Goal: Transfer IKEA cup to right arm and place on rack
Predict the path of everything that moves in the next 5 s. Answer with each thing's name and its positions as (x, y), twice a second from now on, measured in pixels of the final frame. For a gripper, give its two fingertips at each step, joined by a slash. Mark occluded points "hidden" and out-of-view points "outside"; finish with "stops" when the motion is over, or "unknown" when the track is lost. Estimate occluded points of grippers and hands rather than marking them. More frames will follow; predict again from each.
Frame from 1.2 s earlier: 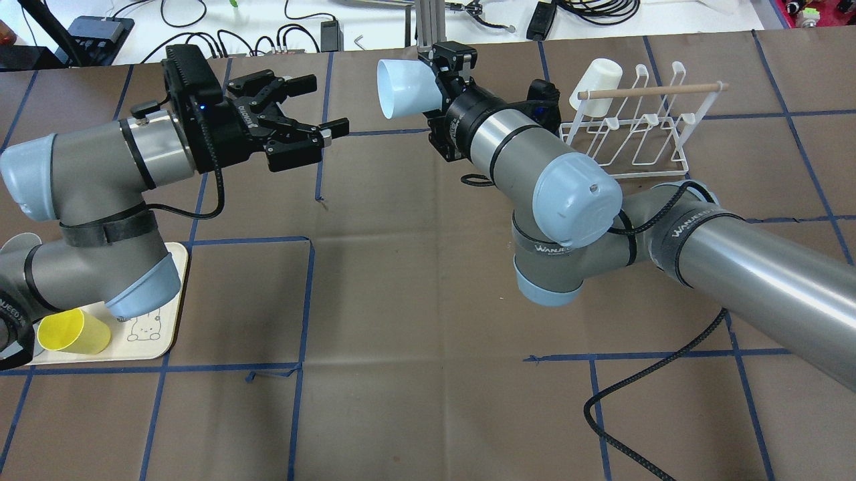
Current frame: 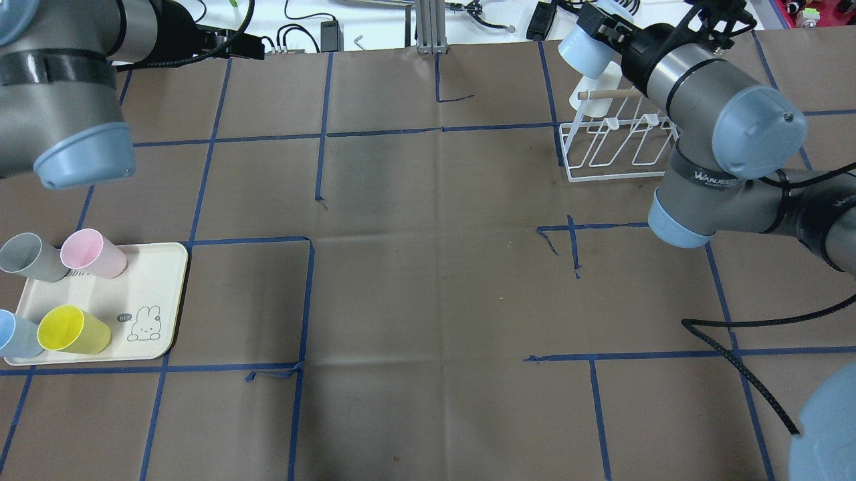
light blue cup: (590, 41) (665, 37) (725, 26) (715, 25) (696, 33) (682, 43) (676, 60) (665, 86) stops
robot's left gripper: (206, 48)/(260, 53) (198, 113)/(260, 114) (185, 155)/(253, 154) (186, 159)/(254, 158) (189, 172)/(256, 171) stops
robot's right gripper: (586, 8)/(616, 24) (653, 10)/(692, 12) outside outside (679, 7)/(716, 5) (669, 24)/(705, 22) (662, 39)/(703, 39) (662, 34)/(713, 33) (669, 15)/(722, 15) (657, 11)/(711, 14) (609, 51)/(666, 53)

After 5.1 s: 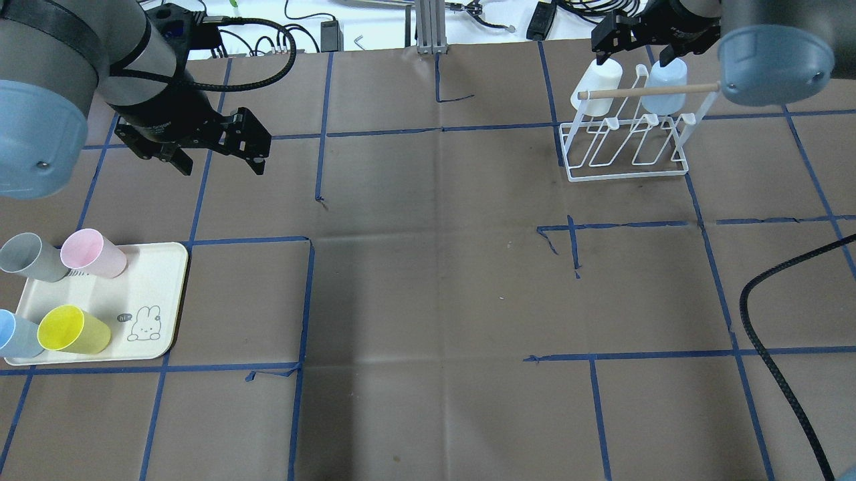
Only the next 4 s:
robot's right gripper: (601, 60)/(659, 62) (587, 101)/(652, 103) (573, 128)/(645, 123) (582, 165)/(657, 161) (588, 152)/(663, 153) stops

